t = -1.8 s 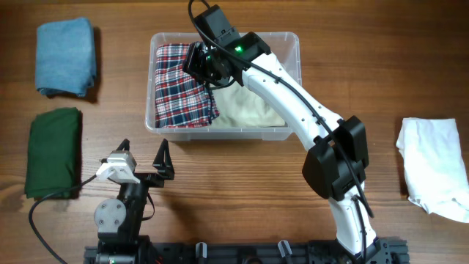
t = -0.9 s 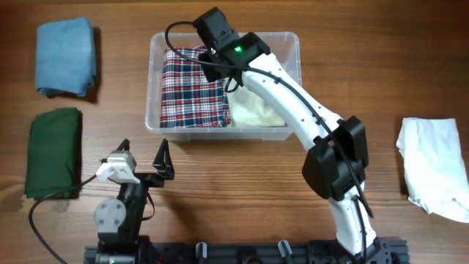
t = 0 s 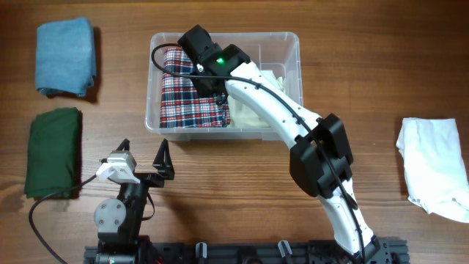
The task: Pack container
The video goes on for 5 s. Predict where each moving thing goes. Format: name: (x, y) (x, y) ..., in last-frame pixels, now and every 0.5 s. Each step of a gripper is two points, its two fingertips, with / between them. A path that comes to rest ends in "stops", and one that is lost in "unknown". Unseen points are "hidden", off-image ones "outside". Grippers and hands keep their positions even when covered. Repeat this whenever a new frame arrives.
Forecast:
folded white cloth: (434, 168) (434, 168) (434, 168) (434, 168) (434, 168) (434, 168) (434, 168) (433, 168) (420, 150) (400, 125) (396, 124)
robot's right gripper: (209, 81)/(211, 80) (217, 80)/(234, 73) (298, 32)/(337, 33) (443, 50)/outside (457, 116)/outside (429, 156)/(431, 159) (427, 156)/(427, 156) (423, 156)/(423, 156) (409, 130)/(409, 130) (380, 106)/(383, 111) (406, 80)/(420, 97)

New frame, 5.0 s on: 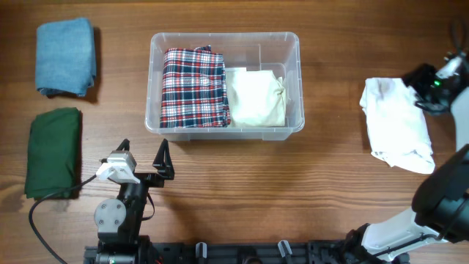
folded white cloth: (396, 124) (396, 124) (396, 124) (394, 123) (382, 117) (362, 107) (356, 100) (356, 100) (348, 103) (343, 102) (343, 98)
robot's right gripper: (406, 80)/(420, 97) (424, 101)/(446, 119) (410, 111)/(436, 131) (403, 114)/(427, 133) (389, 102)/(403, 124) (376, 96)/(385, 109) (366, 85)/(382, 91) (362, 92)/(381, 96) (356, 97)/(372, 101) (360, 101)/(363, 102) (361, 96)/(361, 96)

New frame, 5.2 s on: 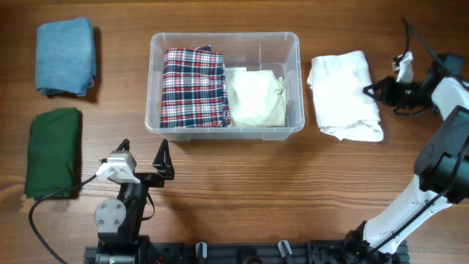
folded white cloth: (344, 96) (365, 81) (376, 66) (377, 53) (304, 39) (234, 29) (174, 32) (158, 26) (153, 31) (145, 40) (146, 47)
robot's right gripper: (365, 90)/(365, 90) (384, 70)/(385, 70) (384, 42)/(385, 42) (388, 27)/(389, 27) outside outside outside outside (158, 3)/(158, 3) (156, 22)/(157, 22) (149, 25)/(150, 25)

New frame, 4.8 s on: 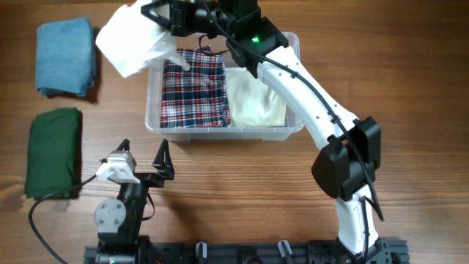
folded white cloth: (138, 40) (159, 58) (174, 68) (186, 73) stops
robot's right gripper: (144, 13)/(145, 13) (160, 42)/(161, 42) (181, 60)/(182, 60) (215, 70)/(216, 70) (212, 77)/(234, 72) (216, 70)/(238, 64) (250, 74)/(250, 74) (235, 92)/(235, 92) (216, 101)/(216, 101) (204, 106)/(224, 99) (220, 86)/(239, 81)

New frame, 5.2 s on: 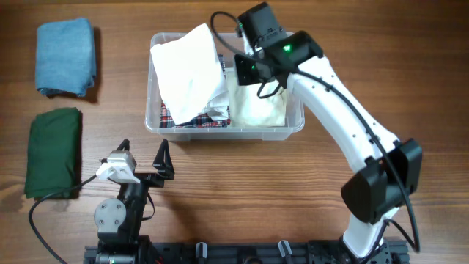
robot's right gripper: (241, 73)/(248, 72) (234, 93)/(240, 91) (215, 110)/(227, 106) (212, 115)/(235, 108) (243, 94)/(264, 90) (214, 72)/(215, 72) (196, 94)/(196, 94) (194, 93)/(194, 93) (174, 63)/(175, 63) (168, 77)/(168, 76) (171, 84)/(171, 84)

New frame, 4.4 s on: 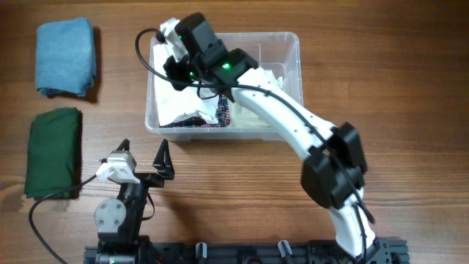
robot's left gripper: (129, 140)/(164, 140) (129, 140)/(164, 140) (129, 140)/(164, 140) (129, 140)/(164, 140) (129, 140)/(164, 140) (129, 140)/(165, 140) (129, 139)/(165, 140) (129, 132)/(164, 130) (126, 102)/(162, 95) (122, 106)/(160, 101) (84, 146)/(120, 128)
robot's right gripper: (166, 71)/(166, 71) (171, 84)/(171, 84) (162, 63)/(183, 48) (284, 14)/(331, 7) (375, 28)/(417, 47) (391, 33)/(435, 53) (385, 41)/(427, 59) (386, 41)/(428, 59) (426, 44)/(463, 72) stops

